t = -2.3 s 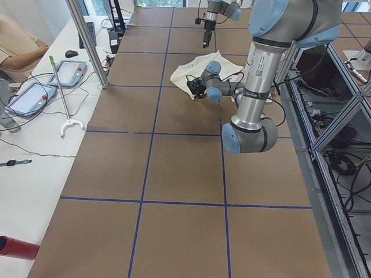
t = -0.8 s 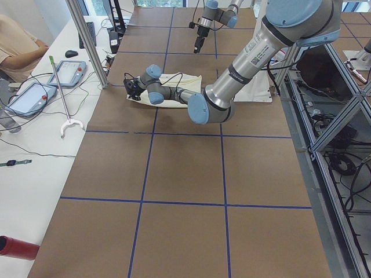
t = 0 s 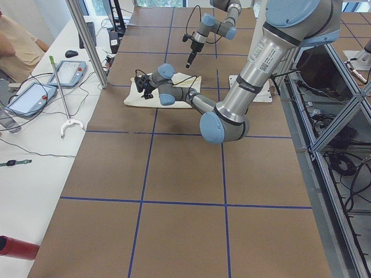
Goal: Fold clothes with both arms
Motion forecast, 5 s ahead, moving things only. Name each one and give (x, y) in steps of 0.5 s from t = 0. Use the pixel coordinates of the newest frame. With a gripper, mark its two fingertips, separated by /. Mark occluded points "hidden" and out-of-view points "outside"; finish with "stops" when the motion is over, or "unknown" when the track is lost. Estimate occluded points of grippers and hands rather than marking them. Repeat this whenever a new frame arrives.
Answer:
robot's left gripper: (142, 97)/(139, 88) (146, 102)/(143, 93) (146, 105)/(143, 95) (147, 105)/(144, 96) (147, 106)/(144, 96) (148, 106)/(145, 96) (149, 106)/(146, 96) (150, 106)/(147, 96) (150, 105)/(147, 95) (151, 102)/(148, 92) (150, 102)/(148, 92)
robot's right gripper: (187, 68)/(190, 64) (191, 79)/(188, 72) (195, 82)/(190, 74) (193, 80)/(188, 71) (193, 71)/(187, 63) (186, 77)/(180, 68) (179, 81)/(174, 72) (171, 75)/(167, 65) (169, 73)/(167, 64) (183, 81)/(184, 74) (195, 81)/(198, 78)

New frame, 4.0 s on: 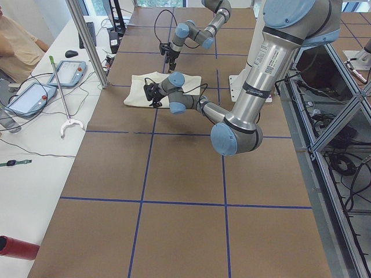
robot's left gripper: (150, 105)/(147, 95) (151, 102)/(148, 92) (150, 102)/(148, 92) (150, 102)/(147, 92) (150, 102)/(147, 92) (150, 101)/(148, 91) (151, 102)/(148, 92) (151, 102)/(148, 92) (166, 96)/(162, 86) (192, 99)/(187, 90) (205, 103)/(199, 95)
robot's right gripper: (169, 73)/(167, 64) (183, 81)/(184, 74) (195, 81)/(198, 78) (197, 82)/(200, 79) (194, 80)/(197, 77) (195, 81)/(198, 78) (195, 80)/(196, 79) (195, 79)/(195, 78) (197, 73)/(197, 73) stops

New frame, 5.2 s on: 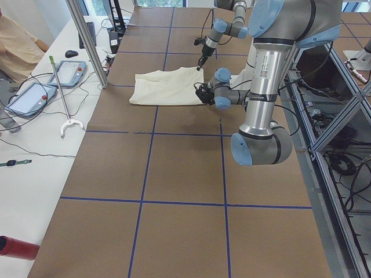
cream shirt: (169, 87) (169, 87) (169, 87) (169, 87) (179, 85) (190, 83) (197, 82) (192, 83) (189, 84) stops
robot's left gripper: (205, 104)/(200, 96) (206, 104)/(201, 98) (208, 105)/(203, 100) (205, 101)/(205, 100) (203, 93)/(203, 92) (220, 83)/(220, 83) (224, 75)/(223, 75) (200, 74)/(199, 74) (183, 80)/(183, 79) (173, 82)/(173, 82) (165, 87)/(165, 86)
robot's right gripper: (198, 71)/(198, 71) (198, 71)/(198, 71) (198, 71)/(198, 71) (198, 71)/(198, 71) (200, 70)/(201, 70) (216, 61)/(216, 61) (222, 55)/(222, 55) (209, 57)/(209, 57) (195, 62)/(195, 62) (187, 63)/(188, 63) (178, 65)/(180, 64)

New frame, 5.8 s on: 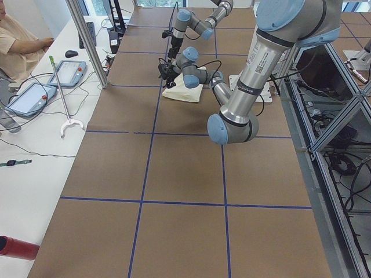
robot's left gripper: (163, 87)/(160, 78) (164, 87)/(161, 78) (164, 89)/(160, 79) (164, 93)/(160, 83) (163, 93)/(159, 84) (163, 93)/(159, 84) (164, 93)/(160, 84) (165, 93)/(161, 84) (167, 93)/(164, 84) (168, 91)/(164, 82) (179, 84)/(178, 82)
robot's right gripper: (169, 63)/(174, 60) (174, 69)/(179, 66) (175, 70)/(179, 68) (177, 68)/(182, 66) (177, 68)/(183, 66) (177, 71)/(182, 69) (179, 71)/(182, 70) (177, 67)/(178, 67) (173, 64)/(174, 64) (170, 63)/(172, 62) (169, 63)/(171, 61)

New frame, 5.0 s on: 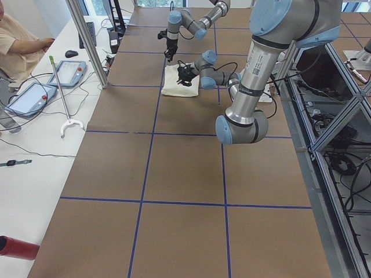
robot's left gripper: (178, 84)/(176, 81) (184, 88)/(184, 88) (185, 91)/(185, 90) (185, 94)/(185, 94) (185, 97)/(185, 97) (179, 101)/(179, 101) (171, 107)/(171, 107) (162, 125)/(162, 125) (155, 157)/(160, 147) (162, 193)/(172, 176) (175, 203)/(182, 184)
robot's right gripper: (169, 63)/(171, 61) (169, 62)/(171, 61) (170, 61)/(171, 59) (170, 59)/(172, 58) (172, 56)/(174, 55) (173, 53)/(175, 51) (175, 45)/(178, 43) (176, 31)/(177, 25) (176, 13)/(174, 8) (183, 8)/(180, 4) (185, 9)/(182, 4)

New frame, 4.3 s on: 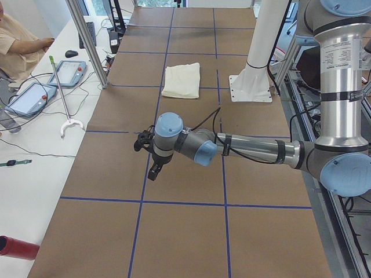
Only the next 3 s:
robot's left gripper: (154, 178)/(164, 162) (172, 204)/(180, 185) (174, 196)/(180, 177) (166, 188)/(173, 169) (158, 179)/(168, 162) (159, 176)/(168, 159) (162, 179)/(171, 161)

